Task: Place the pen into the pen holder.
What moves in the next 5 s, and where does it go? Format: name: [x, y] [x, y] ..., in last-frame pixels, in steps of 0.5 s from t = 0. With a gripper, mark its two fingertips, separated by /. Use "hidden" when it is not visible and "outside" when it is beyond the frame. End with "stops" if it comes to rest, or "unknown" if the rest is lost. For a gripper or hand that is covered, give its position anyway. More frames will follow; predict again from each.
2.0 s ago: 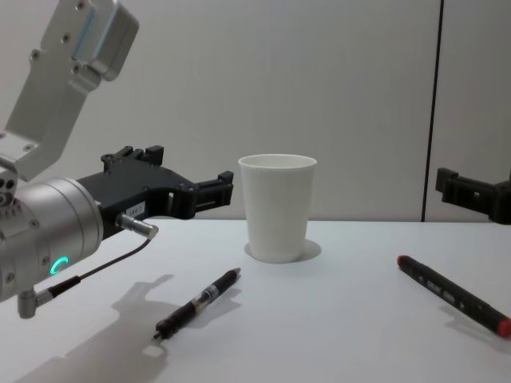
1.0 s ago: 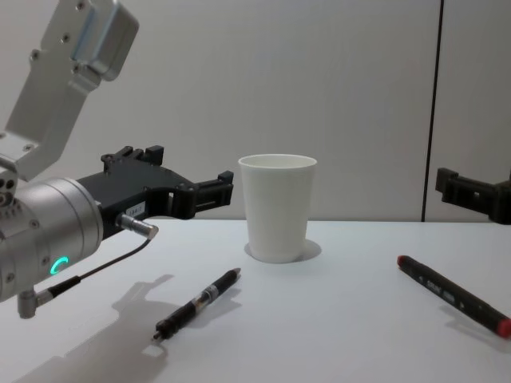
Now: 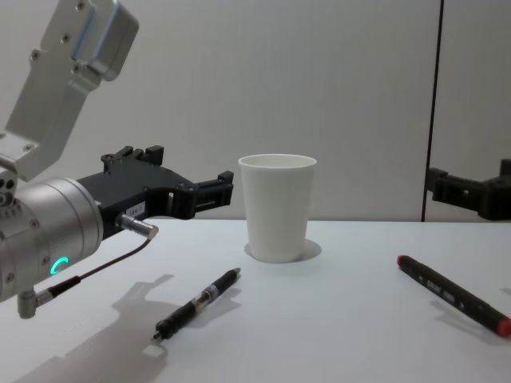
right gripper: [432, 179]/[506, 168] [422, 187]/[493, 176] [422, 205]/[492, 191] [424, 232]/[492, 214] [421, 250]/[488, 231] [417, 267]/[484, 246] [405, 278]/[471, 255] [399, 281]/[461, 259] [405, 279]/[449, 264] [412, 278]/[440, 268] [416, 278]/[435, 270]

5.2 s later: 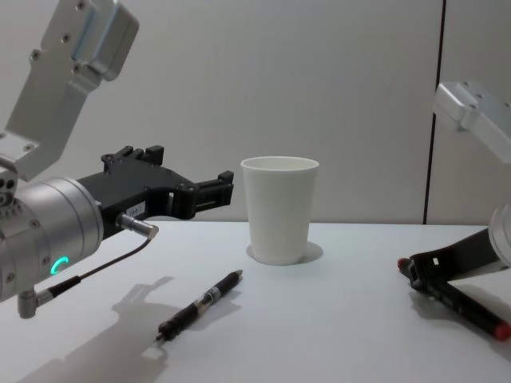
black marker with red ends: [453, 299] [438, 256] [421, 212] [399, 167] [377, 122] [341, 80] [300, 39] [288, 49] [301, 53] [316, 55] [296, 70]
right gripper: [418, 278]/[433, 271] [403, 232]/[418, 225] [388, 186]/[403, 180] [371, 141]/[387, 135] [355, 95]/[371, 90] [322, 49]/[339, 45] [286, 2]/[303, 0] [273, 8]/[291, 6] [286, 13]/[303, 12] [302, 16]/[319, 15] [282, 37]/[299, 34]

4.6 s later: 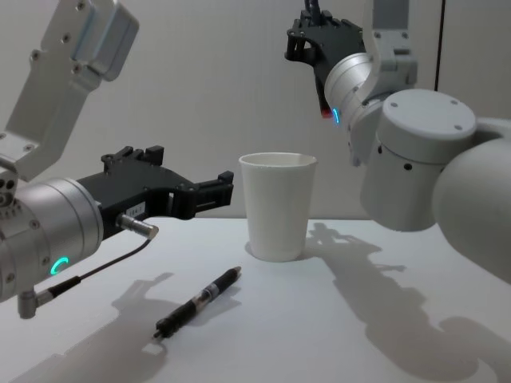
black marker with red ends: [319, 55] [291, 73] [284, 87] [278, 101] [276, 110] [275, 117] [272, 128] [272, 184] [271, 191] stops
right gripper: [306, 17]/[323, 16] [275, 41]/[293, 39] [269, 56]/[286, 53] [262, 70]/[280, 67] [261, 79]/[279, 76] [261, 85]/[278, 82] [253, 86]/[276, 83] [239, 87]/[288, 81] [233, 79]/[297, 72] [262, 27]/[331, 27] [283, 10]/[355, 10]

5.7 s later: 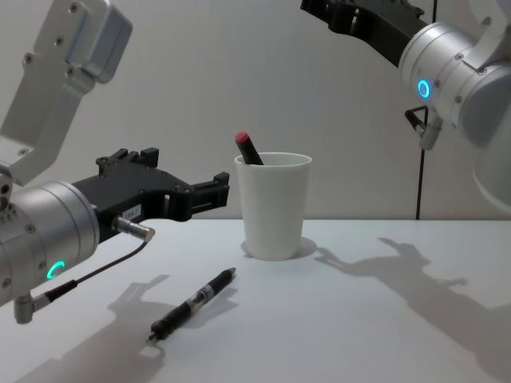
left gripper: [152, 156]/[224, 182] [152, 155]/[223, 181] [154, 154]/[224, 181] [155, 154]/[226, 181] [155, 154]/[226, 181] [156, 157]/[226, 184] [163, 174]/[228, 199] [177, 208]/[238, 233] [177, 246]/[236, 271] [175, 266]/[234, 294] [176, 278]/[236, 306]
right gripper: [307, 0]/[383, 0] [308, 3]/[384, 0] [346, 40]/[419, 38] [389, 86]/[460, 85] [415, 135]/[488, 129] [437, 174]/[509, 165] [439, 180]/[509, 169] stops

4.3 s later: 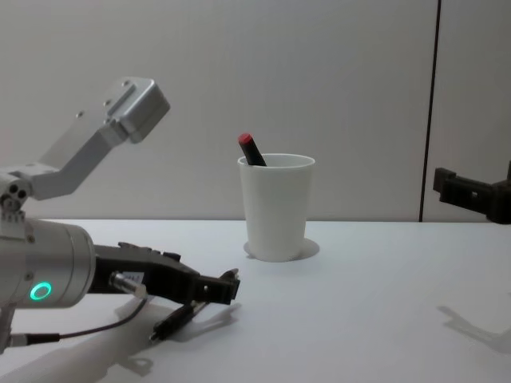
left gripper: [174, 261]/[233, 289] [175, 273]/[235, 301] [180, 281]/[234, 306] [186, 283]/[231, 305] [189, 285]/[229, 304] [191, 287]/[226, 303] [194, 289]/[223, 303] [196, 289]/[219, 301] [198, 291]/[213, 300] stops

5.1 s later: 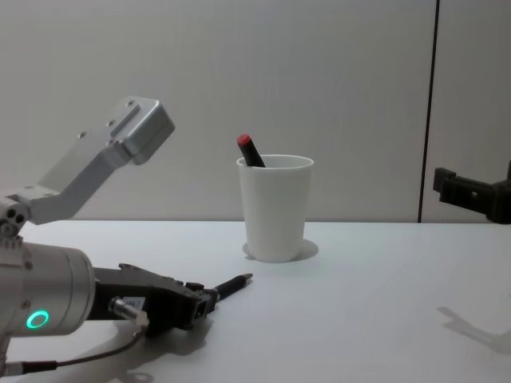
black retractable pen: [196, 303] [194, 270] [186, 219] [178, 163] [172, 125] [170, 115] [168, 105] stops
left gripper: [199, 292]/[212, 299] [196, 260]/[209, 267] [188, 205]/[201, 212] [178, 149]/[192, 157] [171, 111]/[185, 120] [168, 100]/[183, 110] [165, 90]/[180, 100] stops
right gripper: [440, 180]/[509, 169] [440, 180]/[509, 169] [440, 180]/[509, 169] [428, 179]/[501, 172] [408, 168]/[479, 170] [373, 144]/[438, 163] [338, 120]/[397, 156] [282, 68]/[337, 118] [224, 22]/[280, 83] [181, 18]/[244, 76] [156, 30]/[224, 83]

